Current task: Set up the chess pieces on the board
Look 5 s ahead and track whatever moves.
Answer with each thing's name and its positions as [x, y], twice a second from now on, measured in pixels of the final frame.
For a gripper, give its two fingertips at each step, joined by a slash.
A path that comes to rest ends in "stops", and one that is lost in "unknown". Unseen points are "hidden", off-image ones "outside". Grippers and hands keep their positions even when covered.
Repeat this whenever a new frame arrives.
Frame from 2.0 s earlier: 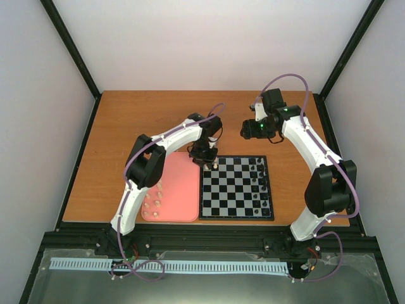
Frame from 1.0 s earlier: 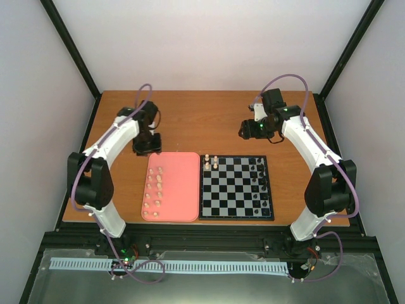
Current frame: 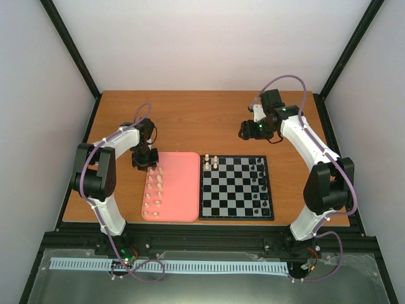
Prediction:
white pawn: [151, 172] [151, 172] [151, 172] [151, 172] [151, 172] [151, 169] [152, 166] [153, 166] [153, 165] [153, 165] [154, 158]
robot's left gripper: [148, 170]/[154, 169] [150, 169]/[152, 168] [148, 170]/[153, 169] [149, 170]/[154, 169] [150, 173]/[153, 172] [152, 169]/[152, 169] [149, 161]/[154, 160] [148, 166]/[155, 165] [150, 168]/[156, 168] [152, 166]/[156, 165] [152, 165]/[154, 165]

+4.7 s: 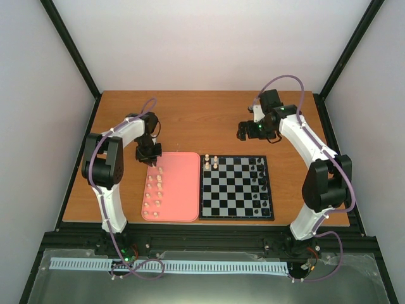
white pawn: [154, 165] [154, 153] hidden [209, 172] [213, 174] stops
robot's left gripper: [153, 166]/[155, 165] [154, 154]/[156, 154] [198, 158]/[199, 159] [210, 172]/[212, 173] [213, 174]/[215, 175] [214, 175]/[216, 176] [215, 174]/[216, 175] [214, 173]/[216, 174] [213, 173]/[218, 175] [213, 169]/[221, 172] [199, 149]/[218, 156]
robot's right gripper: [238, 136]/[259, 135] [238, 135]/[259, 135] [239, 135]/[260, 135] [239, 135]/[260, 135] [239, 135]/[261, 135] [240, 135]/[262, 135] [240, 135]/[262, 135] [240, 135]/[262, 135] [240, 135]/[262, 135] [241, 135]/[263, 134] [272, 129]/[295, 134]

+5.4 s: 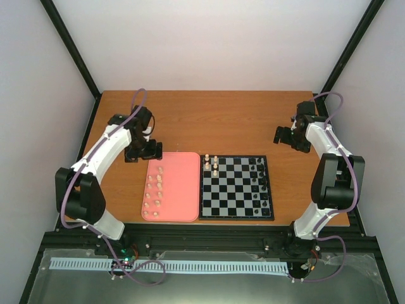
white bishop: [160, 170] [160, 170] [160, 170] [160, 170] [160, 170] [160, 168] hidden [204, 174] stops
robot's left gripper: [139, 161]/[161, 159] [152, 164]/[165, 163] [155, 168]/[163, 168] [157, 171]/[164, 171] [159, 174]/[164, 174] [160, 172]/[162, 172] [183, 165]/[185, 165] [202, 175]/[204, 176] [204, 176]/[206, 176] stops

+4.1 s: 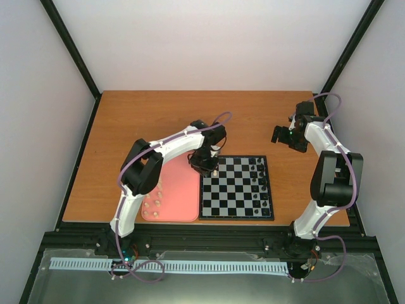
robot's left gripper: [205, 175]/[207, 176] [206, 174]/[208, 175] [206, 175]/[208, 175] [205, 174]/[209, 176] [203, 174]/[210, 176] [194, 163]/[214, 171] [153, 159]/[177, 160] [139, 172]/[151, 169] [145, 176]/[153, 173] [147, 178]/[153, 176] [148, 178]/[153, 177]

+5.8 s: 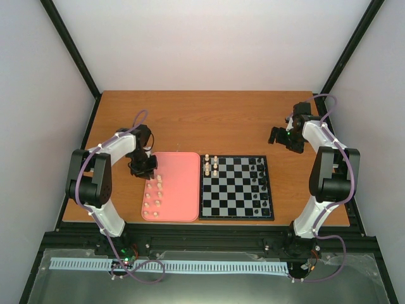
white pawn: [150, 179] [149, 167] [184, 172] [208, 176] [213, 179] stops
robot's left gripper: [151, 179]/[154, 178] [149, 168]/[152, 167] [193, 156]/[195, 156] [207, 176]/[209, 177] [213, 177]/[215, 178] [213, 181]/[215, 182] [214, 181]/[216, 182] [212, 180]/[219, 184] [208, 166]/[224, 174] [155, 165]/[174, 165] [152, 179]/[167, 178]

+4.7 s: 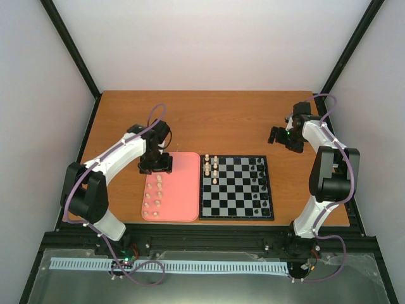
tall white chess piece: [159, 178] [159, 178] [159, 178] [161, 175] [171, 170] [197, 178] [203, 180] stops
robot's left gripper: [151, 173]/[169, 172] [154, 179]/[167, 178] [157, 180]/[165, 179] [160, 178]/[162, 178] [171, 168]/[174, 168] [197, 177]/[199, 178] [204, 179]/[206, 179] [206, 177]/[208, 178] [206, 178]/[208, 179] [206, 179]/[209, 180] [204, 176]/[213, 179]

